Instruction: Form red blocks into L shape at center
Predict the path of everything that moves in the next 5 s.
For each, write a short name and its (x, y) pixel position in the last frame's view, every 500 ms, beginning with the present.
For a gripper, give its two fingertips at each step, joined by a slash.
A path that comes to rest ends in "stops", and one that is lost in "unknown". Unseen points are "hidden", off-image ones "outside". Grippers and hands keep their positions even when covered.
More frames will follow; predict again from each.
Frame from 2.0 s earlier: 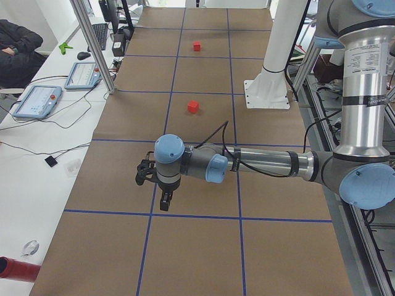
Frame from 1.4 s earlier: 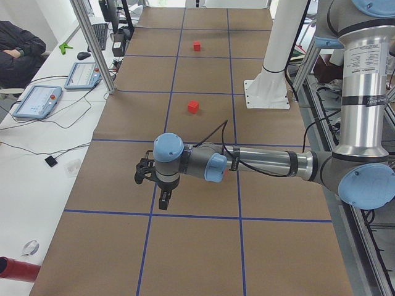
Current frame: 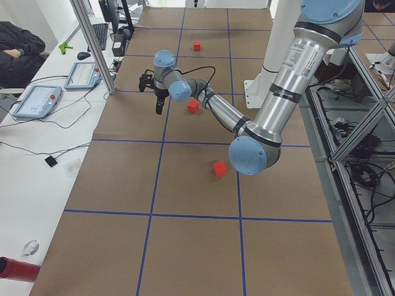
red cube: (193, 107) (193, 107) (193, 107) (193, 107) (193, 106) (192, 104) (190, 100) (184, 91) (180, 87) (180, 89) (181, 91)
robot's left gripper: (159, 114)/(163, 100) (181, 103)/(185, 91) (186, 104)/(192, 93) (190, 107)/(196, 97) (193, 110)/(199, 99) (193, 111)/(198, 102) (192, 105)/(195, 99) (183, 92)/(186, 86) stops

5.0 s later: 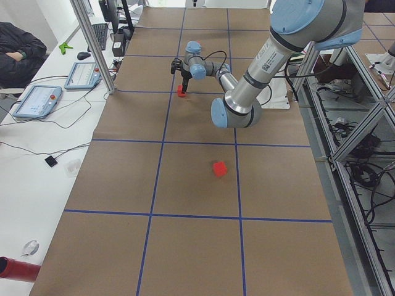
red cube: hidden (197, 46) (197, 46) (197, 46) (197, 46) (197, 46) (194, 46) (193, 53) (196, 69) (199, 85) (196, 89)
robot's left gripper: (183, 93)/(184, 84) (170, 86)/(172, 75) (157, 103)/(160, 90) (152, 111)/(156, 97) (153, 113)/(156, 99) (153, 114)/(156, 100) (154, 117)/(157, 103) (152, 132)/(157, 118) (150, 144)/(155, 130) (151, 148)/(156, 133) (151, 148)/(156, 133)
robot's right gripper: (194, 6)/(193, 1) (192, 13)/(190, 8) (190, 28)/(188, 23) (194, 38)/(191, 33) (198, 45)/(195, 39) (200, 47)/(197, 42) (198, 47)/(196, 43) (193, 52)/(191, 49) (203, 74)/(202, 70) (203, 90)/(202, 85) (198, 94)/(198, 89)

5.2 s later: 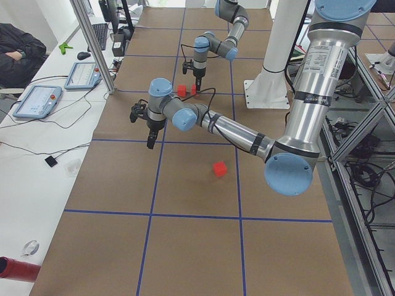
robot's left gripper: (151, 148)/(156, 133) (151, 148)/(156, 134) (151, 149)/(156, 134) (151, 149)/(156, 135) (151, 149)/(156, 135) (151, 150)/(156, 135) (151, 150)/(156, 136) (151, 150)/(156, 136) (160, 162)/(164, 146) (182, 174)/(181, 157) (206, 173)/(203, 158)
robot's right gripper: (197, 93)/(197, 88) (194, 93)/(194, 88) (193, 92)/(193, 87) (192, 92)/(192, 87) (192, 92)/(192, 87) (191, 93)/(191, 88) (190, 93)/(190, 88) (190, 93)/(190, 85) (184, 85)/(185, 77) (181, 65)/(182, 57) (179, 56)/(180, 48)

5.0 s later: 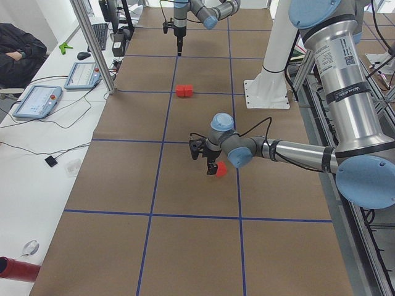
red cube: (220, 169) (220, 169) (220, 169) (220, 169) (217, 163) (211, 151) (202, 137) (188, 115) (176, 103) (176, 100) (177, 96)
robot's left gripper: (207, 173)/(203, 158) (216, 173)/(212, 158) (221, 174)/(217, 159) (222, 177)/(218, 163) (220, 174)/(217, 164) (216, 164)/(214, 155) (201, 137)/(198, 130) (190, 114)/(185, 108) (180, 107)/(173, 104) (176, 101)/(168, 100) (181, 98)/(173, 98)
robot's right gripper: (179, 56)/(180, 48) (179, 55)/(180, 48) (179, 55)/(180, 48) (180, 55)/(180, 48) (180, 55)/(180, 48) (180, 55)/(180, 48) (180, 54)/(180, 47) (179, 47)/(178, 39) (180, 43)/(178, 35) stops

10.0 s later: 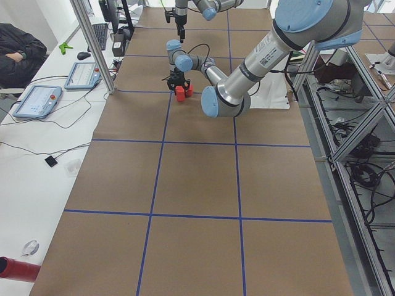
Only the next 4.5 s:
robot's left gripper: (185, 95)/(177, 95) (187, 94)/(173, 94) (186, 95)/(173, 95) (174, 110)/(162, 105) (150, 131)/(146, 121) (133, 162)/(137, 148) (131, 200)/(140, 181) (144, 221)/(153, 200) (153, 217)/(160, 196) (160, 214)/(166, 192)
robot's right gripper: (181, 42)/(179, 35) (181, 42)/(179, 35) (181, 42)/(178, 35) (178, 36)/(176, 29) (175, 24)/(175, 17) (181, 12)/(181, 6) (189, 4)/outside (192, 3)/outside stops

